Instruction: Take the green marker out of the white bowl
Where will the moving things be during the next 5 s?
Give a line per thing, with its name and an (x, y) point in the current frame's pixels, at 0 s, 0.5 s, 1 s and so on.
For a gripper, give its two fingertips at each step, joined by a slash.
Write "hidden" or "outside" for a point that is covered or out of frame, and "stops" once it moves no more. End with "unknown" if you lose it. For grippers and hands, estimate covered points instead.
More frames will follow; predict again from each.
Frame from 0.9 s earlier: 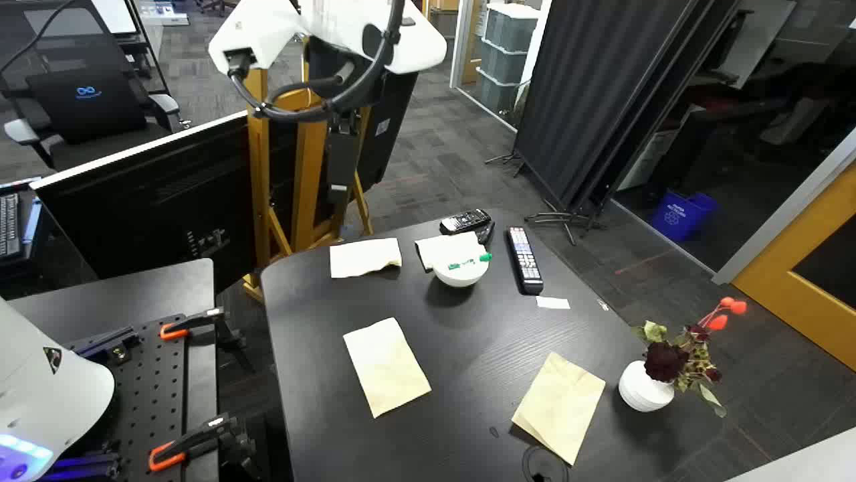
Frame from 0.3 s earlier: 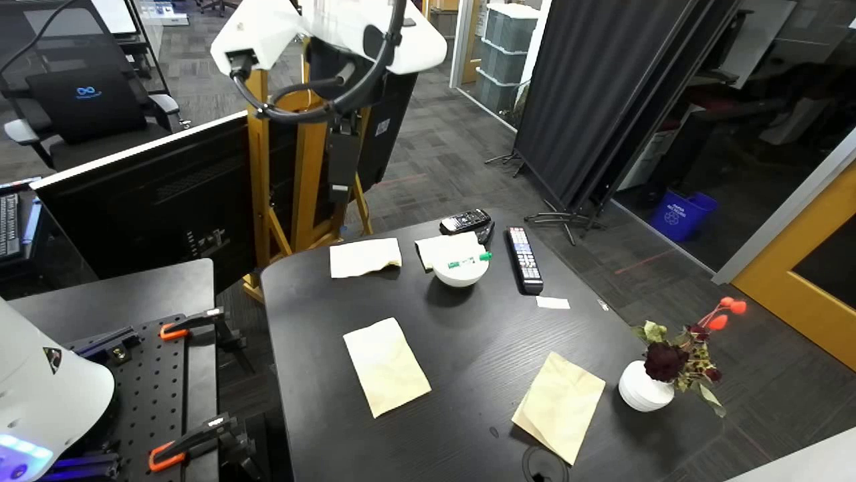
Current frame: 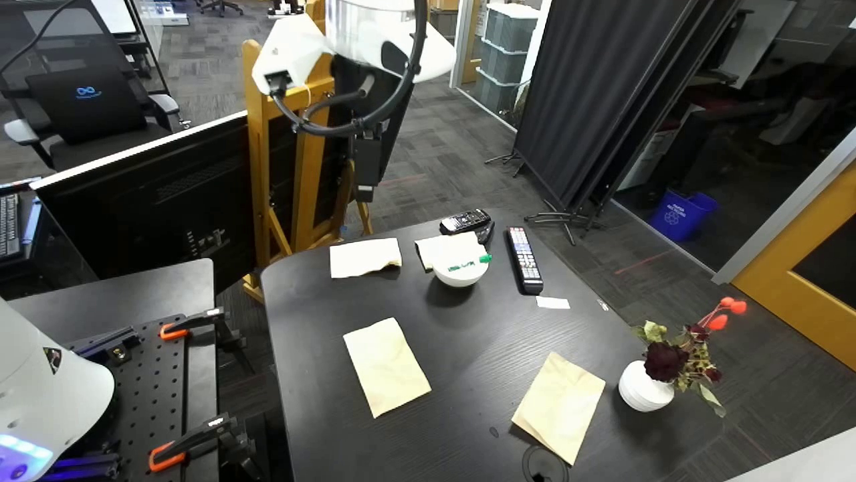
green marker: (469, 261) (469, 261) (469, 261) (469, 261) (469, 261) (469, 261) (469, 261) (469, 261) (469, 261) (471, 256) (488, 232)
gripper: (367, 199)/(365, 160) (412, 216)/(409, 183) (440, 250)/(438, 221) (455, 256)/(452, 227) (460, 261)/(456, 234) (466, 265)/(462, 238) (471, 266)/(467, 240) (471, 264)/(468, 245) (468, 266)/(466, 252) (468, 263)/(467, 257) (486, 239)/(485, 232)

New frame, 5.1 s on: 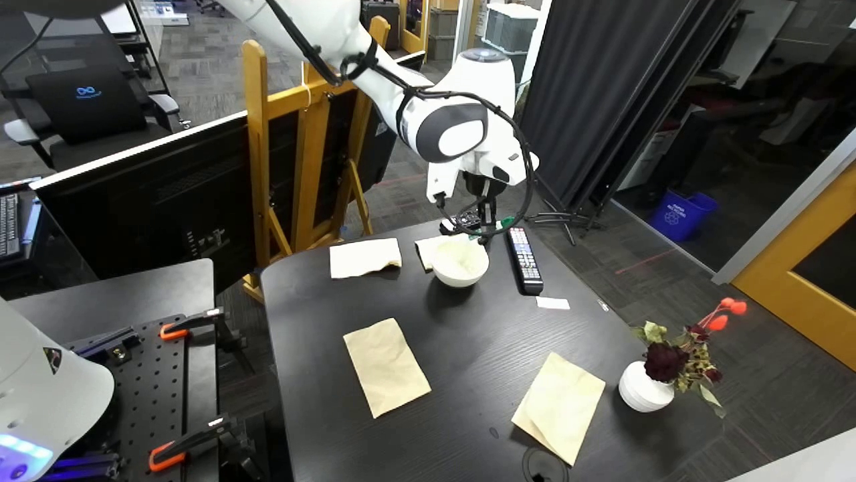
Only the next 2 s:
green marker: (491, 229) (457, 242) (424, 258) (390, 280) (356, 301)
gripper: (488, 236)/(487, 230) (473, 236)/(473, 229) (414, 273)/(415, 265) (366, 299)/(366, 292) (354, 308)/(355, 301)

